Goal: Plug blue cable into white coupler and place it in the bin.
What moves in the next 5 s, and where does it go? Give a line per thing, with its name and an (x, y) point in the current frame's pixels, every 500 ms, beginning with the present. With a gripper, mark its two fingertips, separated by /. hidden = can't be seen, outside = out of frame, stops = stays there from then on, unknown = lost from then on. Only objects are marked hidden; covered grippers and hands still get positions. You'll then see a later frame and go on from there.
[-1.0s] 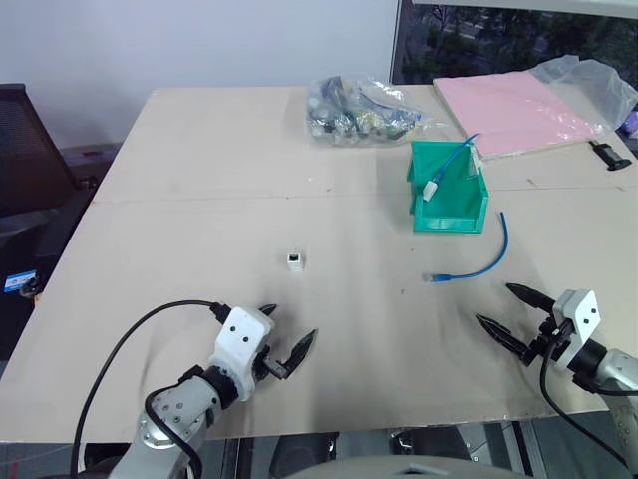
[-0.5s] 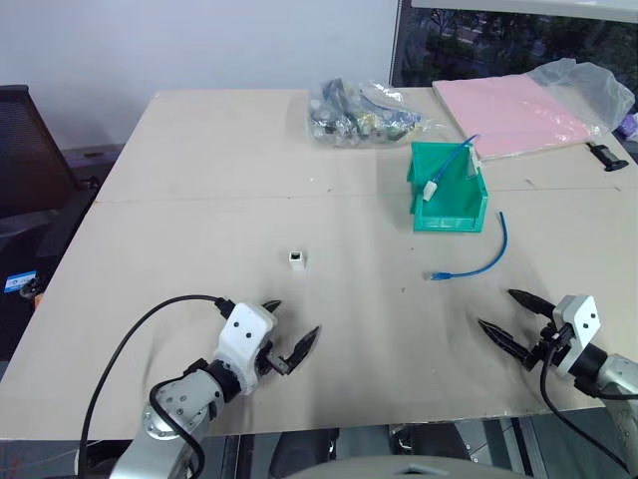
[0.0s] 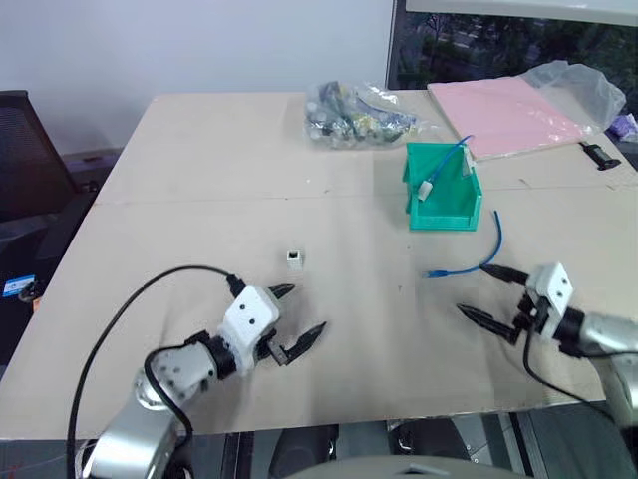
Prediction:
blue network cable: (480, 263) (487, 271) (482, 277) (441, 283) (433, 284) (434, 283) (438, 274) (445, 250) (456, 235) (460, 233) (459, 221)
left gripper: (295, 285)/(327, 321) (309, 286)/(331, 333) (322, 281)/(338, 332) (334, 276)/(351, 318) (356, 270)/(370, 310) (368, 280)/(372, 294) (383, 288)/(385, 294) (404, 272)/(406, 275) (408, 262)/(410, 265) (379, 264)/(387, 267) (305, 266)/(328, 270)
right gripper: (456, 304)/(478, 266) (441, 289)/(451, 271) (426, 284)/(429, 272) (398, 299)/(405, 261) (420, 325)/(432, 282) (427, 323)/(444, 280) (424, 317)/(441, 279) (411, 284)/(420, 265) (411, 247)/(415, 240) (409, 246)/(413, 240) (401, 244)/(406, 237)

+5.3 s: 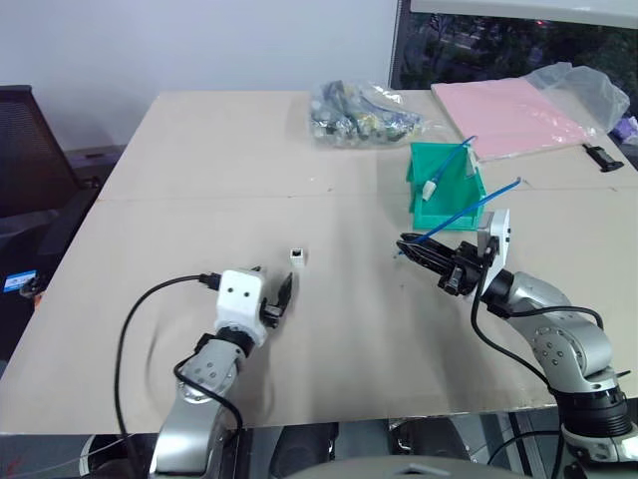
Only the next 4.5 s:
blue network cable: (459, 215) (461, 215) (459, 211) (445, 214) (434, 215) (425, 213) (416, 212) (416, 209) (437, 177) (462, 138)
white coupler: (295, 260) (297, 260) (329, 263) (371, 271) (379, 273) (378, 275) (378, 277) (371, 283) (391, 250) (421, 205)
left gripper: (260, 266)/(292, 271) (285, 259)/(310, 261) (324, 256)/(343, 262) (374, 264)/(382, 279) (384, 267)/(390, 284) (383, 269)/(390, 286) (383, 270)/(390, 288) (382, 272)/(390, 299) (382, 241)/(397, 278) (376, 205)/(402, 239)
right gripper: (396, 242)/(401, 235) (397, 242)/(402, 235) (393, 244)/(397, 236) (387, 261)/(390, 252) (379, 265)/(381, 256) (375, 269)/(377, 258) (373, 274)/(374, 261) (369, 273)/(370, 262) (390, 232)/(393, 223) (420, 184)/(424, 175)

